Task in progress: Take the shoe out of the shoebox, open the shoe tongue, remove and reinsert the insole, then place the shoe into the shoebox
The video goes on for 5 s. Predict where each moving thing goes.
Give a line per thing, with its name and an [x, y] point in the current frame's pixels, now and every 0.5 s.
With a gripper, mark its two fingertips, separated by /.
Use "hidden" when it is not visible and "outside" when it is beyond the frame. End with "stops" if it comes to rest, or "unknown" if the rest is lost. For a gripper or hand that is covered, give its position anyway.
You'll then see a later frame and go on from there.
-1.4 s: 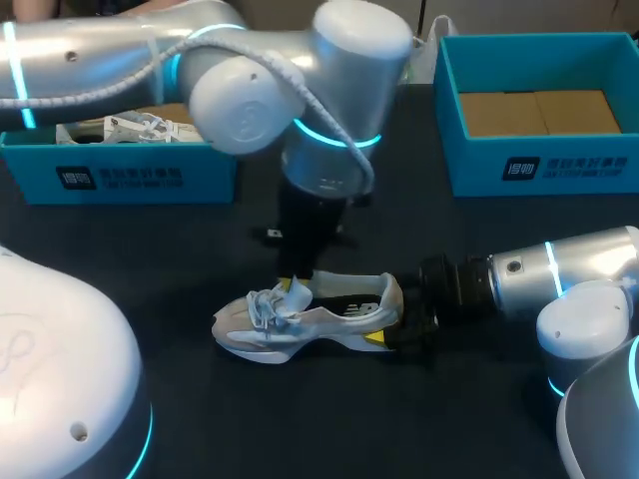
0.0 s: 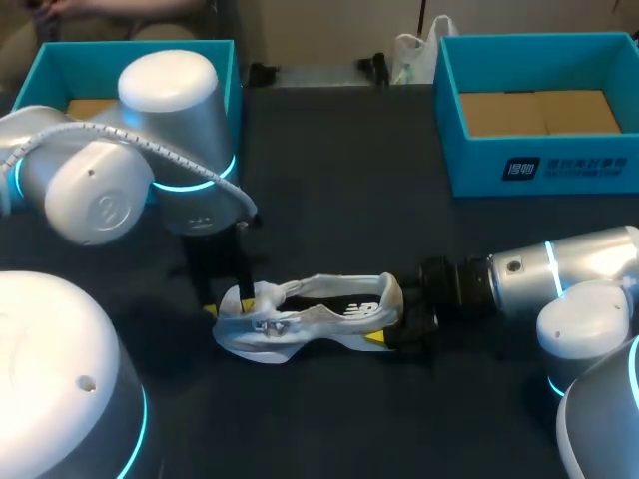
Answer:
robot's left gripper: [220, 312]/[242, 308] [220, 280]/[245, 277] [241, 250]/[268, 253] [294, 234]/[299, 237] [317, 228]/[318, 228] [327, 259]/[327, 260] [330, 284]/[330, 285] [343, 292]/[343, 293] [350, 312]/[350, 313] [330, 325]/[330, 325] [324, 323]/[325, 335]

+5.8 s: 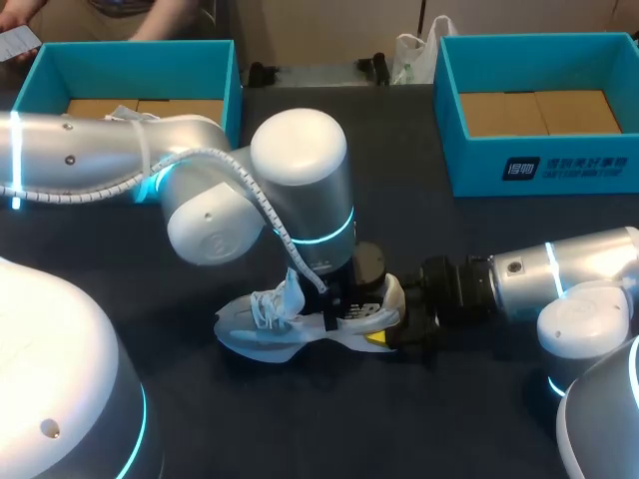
blue and black insole: [312, 317] [312, 315] [310, 309] [312, 305] [313, 299] [329, 293] [339, 293] stops
robot's left gripper: [330, 313]/[332, 327] [331, 311]/[331, 315] [329, 301]/[330, 304] [327, 298]/[327, 300] [322, 288]/[322, 290] [340, 284]/[341, 285] [356, 274]/[365, 296] [348, 277]/[362, 304] [351, 282]/[363, 306] [358, 283]/[373, 307] [362, 288]/[372, 303]

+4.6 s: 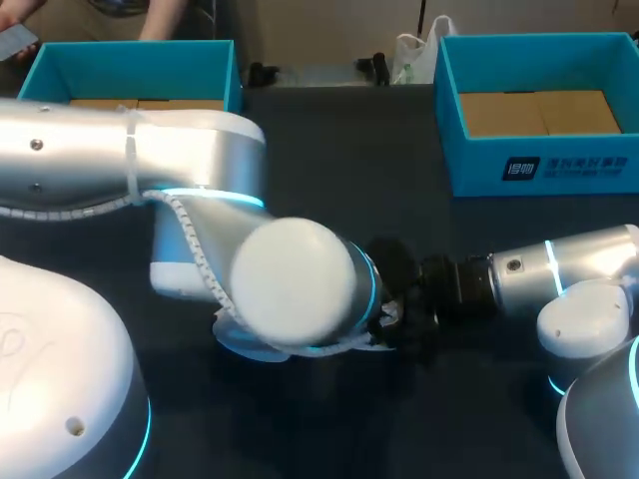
robot's left gripper: [358, 284]/[373, 308] [362, 288]/[372, 303] [365, 295]/[367, 298] [365, 292]/[367, 295] [357, 286]/[370, 305] [353, 284]/[368, 308] [352, 284]/[368, 308] [353, 281]/[368, 305] [348, 279]/[363, 303] [348, 276]/[362, 300] [346, 283]/[352, 294]

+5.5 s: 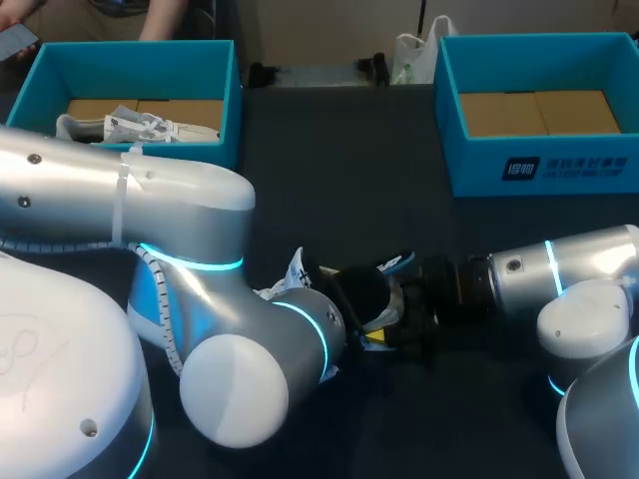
blue and black insole: [338, 289] [360, 276] [381, 262] [387, 226] [393, 190] [399, 125] [367, 110] [339, 102] [294, 99] [276, 96] [276, 94]
robot's left gripper: [352, 286]/[354, 289] [368, 281]/[369, 284] [392, 258]/[394, 261] [423, 208]/[425, 210] [420, 172]/[422, 173] [422, 99]/[423, 99] [379, 84]/[380, 84] [355, 73]/[356, 74] [295, 67]/[295, 68] [279, 65]/[279, 66] [283, 59]/[283, 60]
robot's right gripper: [364, 336]/[364, 297] [364, 336]/[364, 297] [364, 336]/[364, 297] [364, 336]/[364, 297] [364, 336]/[364, 297] [364, 336]/[364, 297] [364, 336]/[364, 297] [364, 336]/[364, 297] [364, 336]/[364, 297] [364, 336]/[364, 297] [378, 341]/[379, 296]

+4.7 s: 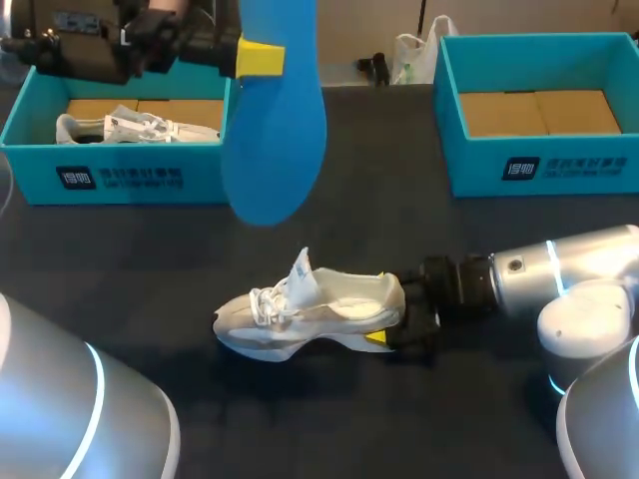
white and beige sneaker: [310, 315] [310, 315] [310, 315] [310, 315] [310, 315] [310, 315] [310, 315] [310, 315] [310, 315] [310, 309] [314, 296]
robot's right gripper: [366, 337]/[365, 295] [385, 340]/[386, 295] [375, 326]/[379, 283] [370, 326]/[375, 281] [366, 330]/[372, 283] [362, 325]/[366, 278] [355, 304]/[356, 258] [348, 308]/[349, 269] [346, 295]/[346, 289] [345, 293]/[345, 291] [356, 287]/[357, 285]

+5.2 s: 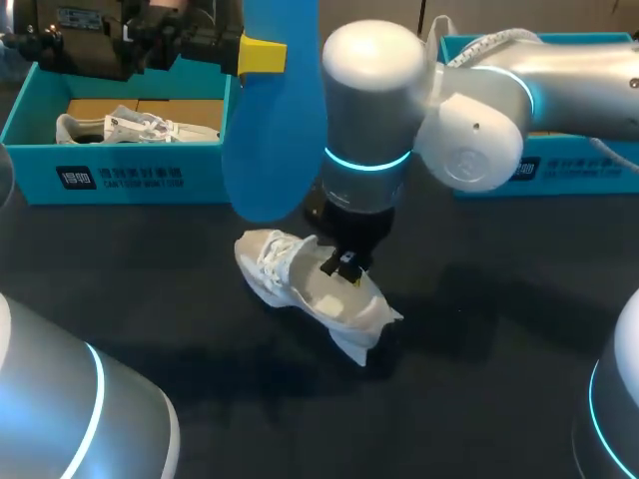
white and beige sneaker: [316, 290] [327, 290] [336, 293] [342, 299] [347, 304] stops
robot's right gripper: [355, 285]/[356, 284] [356, 298]/[359, 298] [363, 309]/[365, 308] [371, 318]/[374, 317] [367, 319]/[382, 317] [350, 299]/[403, 292] [367, 284]/[421, 280] [399, 226]/[451, 233] [417, 205]/[459, 220] [400, 198]/[433, 224] [386, 175]/[410, 212]

